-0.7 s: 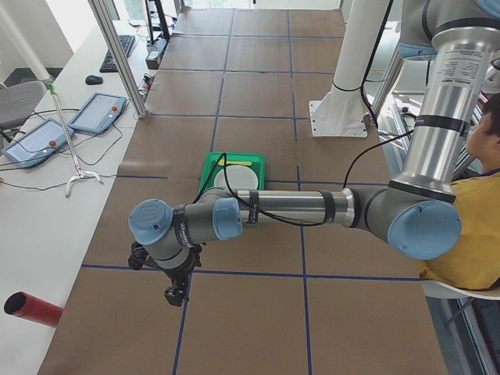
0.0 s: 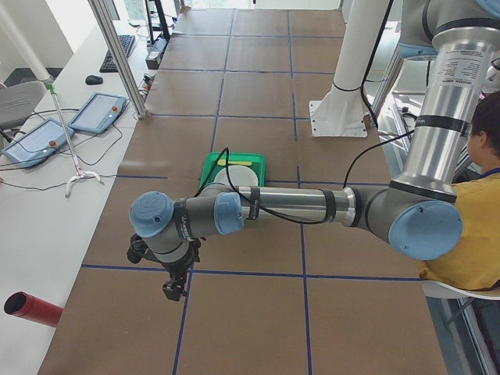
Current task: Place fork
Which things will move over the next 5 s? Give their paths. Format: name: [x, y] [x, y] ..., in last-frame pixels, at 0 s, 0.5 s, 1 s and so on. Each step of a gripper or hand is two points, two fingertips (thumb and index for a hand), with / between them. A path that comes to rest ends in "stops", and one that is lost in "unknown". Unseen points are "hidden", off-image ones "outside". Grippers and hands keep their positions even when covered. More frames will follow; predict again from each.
pale plastic fork: hidden hidden [236, 189] [236, 189] [236, 189] [236, 189] [236, 189] [237, 187] [234, 192] [230, 201] [228, 206]
robot gripper: [173, 300]/[179, 294] [191, 259]/[194, 254] [208, 219]/[210, 214] [221, 198]/[222, 195] [232, 197]/[232, 193] [233, 196]/[233, 193] [233, 195]/[233, 192] [233, 192]/[233, 189] [231, 196]/[231, 193] [228, 204]/[228, 202] [224, 208]/[225, 205]
human hand on the left: outside outside [419, 177]/[412, 176] [417, 174]/[407, 176] [412, 168]/[399, 176] [416, 164]/[403, 169] [418, 161]/[406, 162] [412, 163]/[403, 163] [413, 161]/[406, 160] [420, 158]/[413, 156] [425, 157]/[418, 154]
human hand on the right: outside outside [429, 177]/[420, 177] [430, 176]/[419, 177] [431, 174]/[418, 177] [429, 171]/[416, 172] [426, 167]/[413, 167] [424, 163]/[410, 163] outside outside outside

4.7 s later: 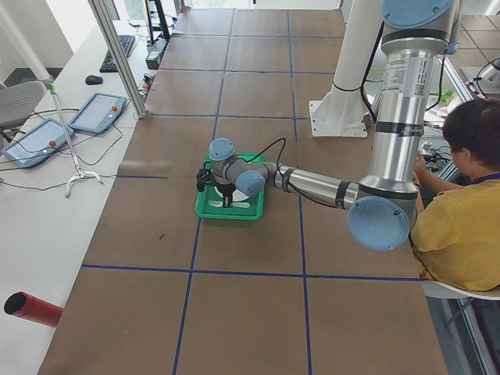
robot gripper: [227, 207]/[227, 205] [223, 208]/[223, 206] [218, 209]/[219, 206] [212, 220]/[214, 217] [203, 261]/[205, 257] [207, 277]/[209, 272] [212, 288]/[214, 284] [214, 288]/[216, 283] [215, 286]/[217, 281] stops
human hand on the left: [422, 157]/[416, 154] [427, 156]/[419, 154] [433, 156]/[422, 153] [432, 156]/[420, 154] [414, 156]/[401, 157] [411, 159]/[398, 159] [409, 163]/[398, 160] [410, 163]/[400, 159] [411, 162]/[401, 158] [412, 162]/[402, 158] [414, 162]/[404, 160]

